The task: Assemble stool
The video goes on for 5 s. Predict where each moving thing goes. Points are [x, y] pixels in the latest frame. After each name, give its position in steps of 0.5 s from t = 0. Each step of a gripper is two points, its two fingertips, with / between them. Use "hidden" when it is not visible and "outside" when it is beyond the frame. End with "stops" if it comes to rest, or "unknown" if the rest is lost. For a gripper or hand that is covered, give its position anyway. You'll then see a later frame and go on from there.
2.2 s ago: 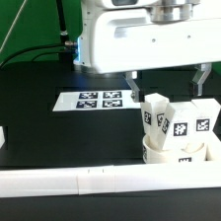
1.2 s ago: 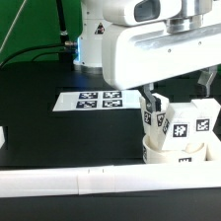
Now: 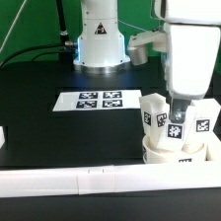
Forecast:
white stool leg with tags: [175, 130] [174, 131] [174, 131] [174, 132] [173, 132] [172, 132] [164, 134] [164, 136] [177, 139] [178, 138] [184, 137]
white stool leg with tags: [155, 119] [155, 119] [155, 119] [155, 119] [155, 119] [155, 119] [156, 119] [157, 120] [152, 124] [152, 125] [153, 126]
white stool leg with tags: [202, 124] [202, 124] [202, 124] [202, 124] [202, 124] [202, 124] [196, 129] [196, 130] [200, 124] [196, 122] [191, 120]
round white stool seat: [175, 152] [175, 152] [175, 152] [175, 152] [175, 152] [175, 152] [169, 153] [170, 154] [177, 153] stops
gripper: [177, 120]/[172, 104] [182, 123]/[176, 109] [181, 123]/[175, 109] [169, 119]/[186, 106] [162, 116]/[201, 108] [140, 125]/[181, 117] [151, 123]/[172, 119] [151, 124]/[176, 124] [167, 126]/[191, 129] [168, 124]/[187, 130] [183, 121]/[186, 131]

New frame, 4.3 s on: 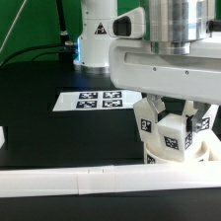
white stool leg with tags: [176, 139] [182, 137] [187, 136] [193, 135] [188, 134] [184, 134] [182, 134] stops
white stool leg with tags: [151, 124] [153, 125] [154, 126] [155, 127] [151, 129] [146, 132] [145, 133] stops
white stool leg with tags: [198, 123] [193, 121] [188, 119] [183, 117] [179, 117] [176, 118] stops
round white stool seat: [176, 153] [176, 152] [176, 151] [175, 151] [173, 152] [170, 153] stops
gripper: [167, 125]/[189, 130] [177, 121]/[187, 131] [194, 119]/[192, 128] [203, 119]/[196, 127] [207, 118]/[199, 126] [199, 103]/[206, 116] [189, 101]/[218, 111] [177, 103]/outside [171, 109]/[214, 102] [168, 114]/[202, 104] [165, 129]/[198, 119]

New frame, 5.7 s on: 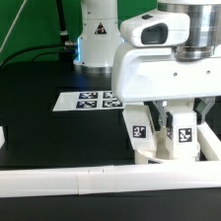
white stool leg with tags: [182, 134] [183, 136] [186, 137] [190, 138] [192, 138] [194, 139] [198, 138] [197, 137] stops
white stool leg with tags: [142, 130] [149, 126] [151, 126] [151, 127] [151, 129] [151, 129] [151, 130] [150, 131] stops
white stool leg with tags: [178, 117] [189, 119] [192, 119] [192, 120] [192, 120] [189, 120] [183, 119] [181, 119] [179, 119] stops
round white stool seat: [167, 152] [174, 152] [176, 152] [176, 153] [176, 153] [176, 152] [176, 152] [175, 152] stops
gripper: [170, 126]/[193, 124] [173, 127]/[197, 130] [176, 126]/[195, 131] [186, 127]/[190, 136] [198, 128]/[192, 136] [202, 129]/[191, 136] [208, 128]/[196, 134] [202, 124]/[204, 136] [199, 120]/[219, 129] [186, 110]/outside [178, 112]/outside

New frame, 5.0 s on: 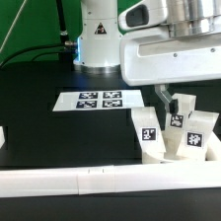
white stool leg with tags: [195, 137] [195, 137] [195, 137] [195, 137] [196, 137] [196, 135] [189, 136] [177, 139] [163, 139] [155, 135] [151, 132]
white stool leg with tags: [149, 132] [149, 132] [149, 132] [149, 132] [149, 132] [151, 125] [155, 121] [159, 119] [159, 116] [167, 114] [183, 115]
white stool leg with tags: [179, 119] [179, 119] [179, 119] [179, 119] [179, 119] [186, 118] [194, 121] [202, 126] [201, 133] [198, 137] [198, 138]
gripper: [178, 112]/outside [177, 116]/outside [202, 123]/[218, 110] [199, 128]/[212, 114] [190, 134]/[205, 120] [190, 129]/[205, 124] [175, 132]/[198, 131] [167, 131]/[192, 134] [156, 127]/[173, 137] [152, 122]/[160, 133] [151, 120]/[153, 132]

